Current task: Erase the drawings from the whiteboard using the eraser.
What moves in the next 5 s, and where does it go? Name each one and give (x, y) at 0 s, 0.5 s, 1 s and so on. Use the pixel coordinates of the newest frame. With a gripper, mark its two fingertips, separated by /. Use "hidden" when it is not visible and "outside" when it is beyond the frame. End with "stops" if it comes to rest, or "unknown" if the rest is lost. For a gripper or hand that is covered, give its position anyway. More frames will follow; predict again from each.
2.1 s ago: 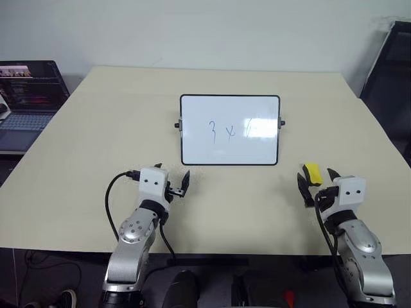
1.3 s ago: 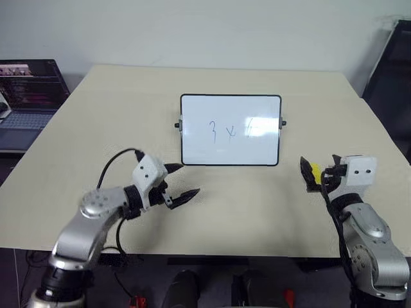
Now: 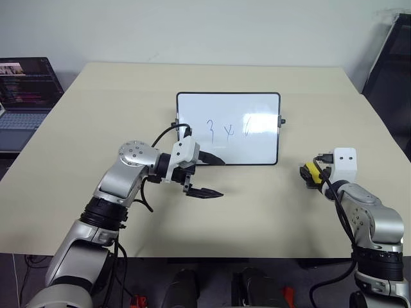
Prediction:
yellow and black eraser: (312, 174) (312, 172) (311, 169) (288, 153) (268, 137) (256, 129) (249, 129) (251, 125) (250, 128) (249, 130) (248, 132)
left gripper: (225, 164)/(223, 194) (227, 163)/(225, 194) (225, 160)/(223, 191) (212, 150)/(219, 176) (207, 143)/(219, 167) (209, 141)/(223, 164) (203, 139)/(217, 161) (202, 139)/(216, 160) (201, 141)/(215, 163) stops
right gripper: (300, 167)/(324, 166) (302, 167)/(319, 165) (301, 164)/(317, 162) (276, 149)/(293, 145) (256, 136)/(272, 130) (248, 130)/(262, 122) (242, 130)/(255, 123) (244, 126)/(257, 119) (243, 130)/(256, 122) (243, 132)/(255, 123) (241, 135)/(253, 126)

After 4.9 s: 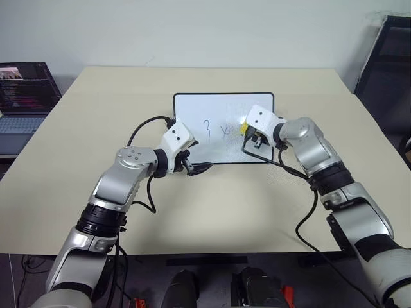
yellow and black eraser: (249, 131) (244, 136) (240, 136) (254, 140) (260, 137) (261, 146) (249, 137) (231, 127) (227, 131) (225, 133) (228, 136)
left gripper: (199, 142)/(214, 164) (200, 143)/(215, 164) (189, 139)/(206, 158) (173, 140)/(194, 153) (168, 140)/(191, 152) (173, 141)/(195, 153) (180, 135)/(200, 153) (188, 140)/(204, 159) (190, 143)/(207, 162) stops
right gripper: (242, 133)/(254, 124) (238, 139)/(249, 130) (229, 137)/(244, 130) (242, 137)/(258, 133) (247, 133)/(263, 130) (248, 142)/(263, 139) (236, 136)/(251, 130) (225, 130)/(236, 121) (222, 135)/(231, 124) (220, 137)/(229, 126) (223, 141)/(232, 130)

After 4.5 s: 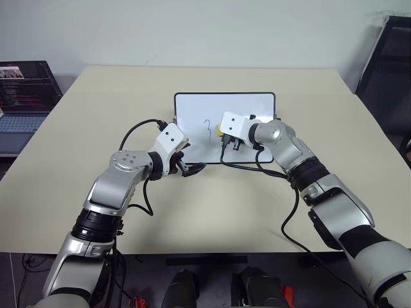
yellow and black eraser: (225, 133) (228, 136) (231, 139) (233, 138) (244, 135) (256, 131) (261, 136) (252, 139) (243, 142) (221, 125) (213, 122)
left gripper: (191, 144)/(207, 164) (191, 146)/(207, 165) (191, 147)/(207, 166) (190, 147)/(206, 166) (184, 143)/(203, 160) (178, 139)/(200, 154) (172, 141)/(195, 153) (169, 137)/(192, 149) (166, 133)/(189, 145) (172, 136)/(193, 152) (175, 138)/(194, 154)
right gripper: (220, 137)/(229, 126) (223, 141)/(232, 130) (227, 144)/(235, 133) (228, 143)/(236, 132) (236, 135)/(248, 128) (245, 127)/(259, 124) (247, 131)/(263, 128) (237, 135)/(253, 131) (228, 139)/(244, 133) (212, 127)/(224, 118) (207, 126)/(217, 116)

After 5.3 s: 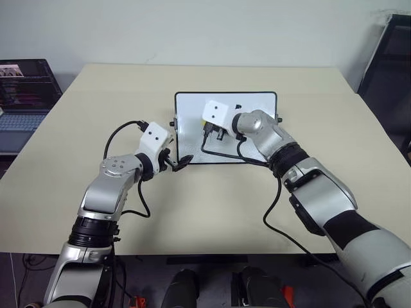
yellow and black eraser: (211, 124) (212, 126) (213, 128) (217, 132) (222, 135) (227, 138) (231, 140) (244, 142) (281, 152) (301, 161) (302, 164)
left gripper: (173, 139)/(193, 155) (173, 140)/(193, 156) (173, 141)/(193, 157) (173, 145)/(193, 161) (174, 146)/(194, 162) (177, 146)/(196, 162) (180, 146)/(198, 162) (189, 141)/(207, 159) (228, 146)/(238, 171) (252, 153)/(256, 181) (255, 153)/(260, 181)
right gripper: (205, 129)/(215, 118) (207, 132)/(216, 120) (209, 134)/(216, 122) (214, 138)/(220, 125) (219, 141)/(223, 129) (224, 144)/(228, 131) (228, 147)/(232, 134) (238, 146)/(247, 136) (272, 150)/(287, 145) (292, 155)/(310, 154) (290, 156)/(312, 155)

